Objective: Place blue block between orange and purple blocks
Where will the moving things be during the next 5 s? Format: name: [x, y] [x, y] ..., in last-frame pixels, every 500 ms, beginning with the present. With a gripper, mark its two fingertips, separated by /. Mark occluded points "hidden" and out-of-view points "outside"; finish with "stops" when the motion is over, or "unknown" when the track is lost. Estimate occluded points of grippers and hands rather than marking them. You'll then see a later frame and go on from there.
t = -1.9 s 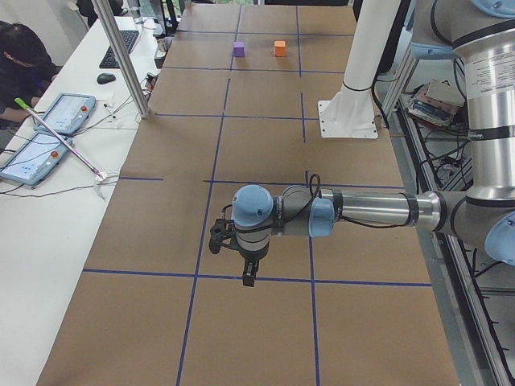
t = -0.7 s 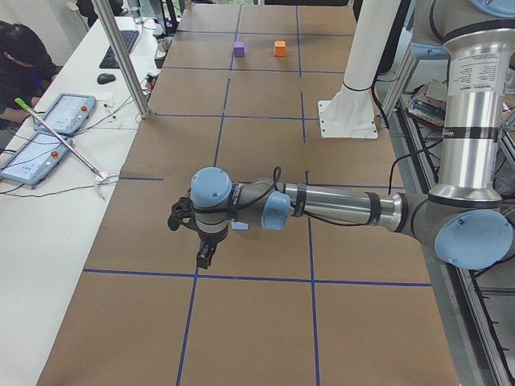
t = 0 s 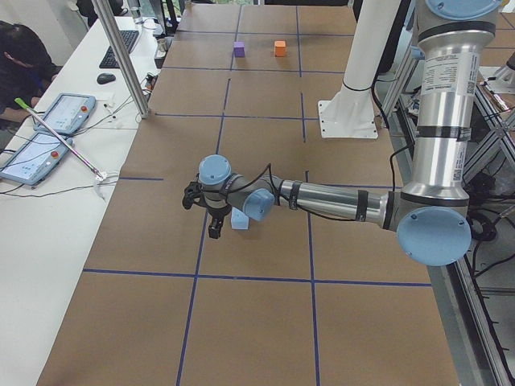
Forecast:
light blue block: [240, 219] [240, 219] [240, 219] [241, 203] [244, 165] [247, 128] [251, 113] stops
right gripper: [213, 237]/[216, 228] [228, 229]/[230, 218] [234, 229]/[236, 217] [239, 213]/[240, 201] [243, 174]/[243, 164] [246, 136]/[247, 127] [251, 120]/[251, 112] [251, 118]/[251, 111] [243, 113]/[243, 107] [235, 132]/[236, 125] [235, 184]/[237, 176]

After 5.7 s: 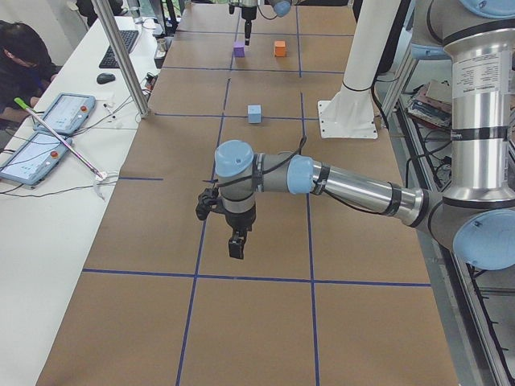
light blue block: [254, 114] [254, 114] [254, 114] [254, 114] [254, 114] [253, 112] [245, 99] [243, 84] [250, 67] [256, 49] [258, 49]
right gripper: [236, 258]/[237, 249] [246, 270]/[248, 260] [251, 275]/[253, 265] stops
left gripper: [247, 45]/[247, 40] [249, 75]/[249, 69] [251, 96]/[251, 90] [251, 111]/[252, 103] [252, 116]/[253, 109] [251, 118]/[252, 110] [243, 105]/[244, 97] [241, 90]/[242, 83] [248, 71]/[248, 65] [254, 53]/[254, 48] [256, 52]/[256, 46]

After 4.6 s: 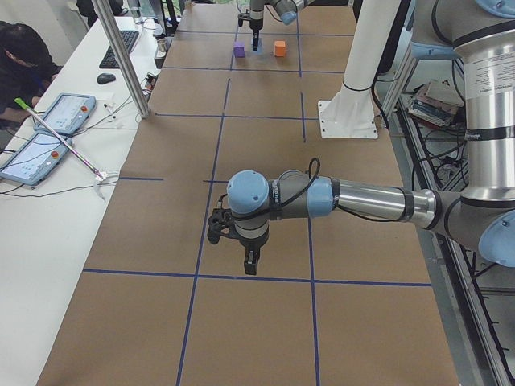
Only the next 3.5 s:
left gripper: [255, 51]/[255, 45] [256, 52]/[256, 47] [256, 45]/[256, 39] [257, 30]/[257, 25] [257, 15]/[257, 11] outside outside outside

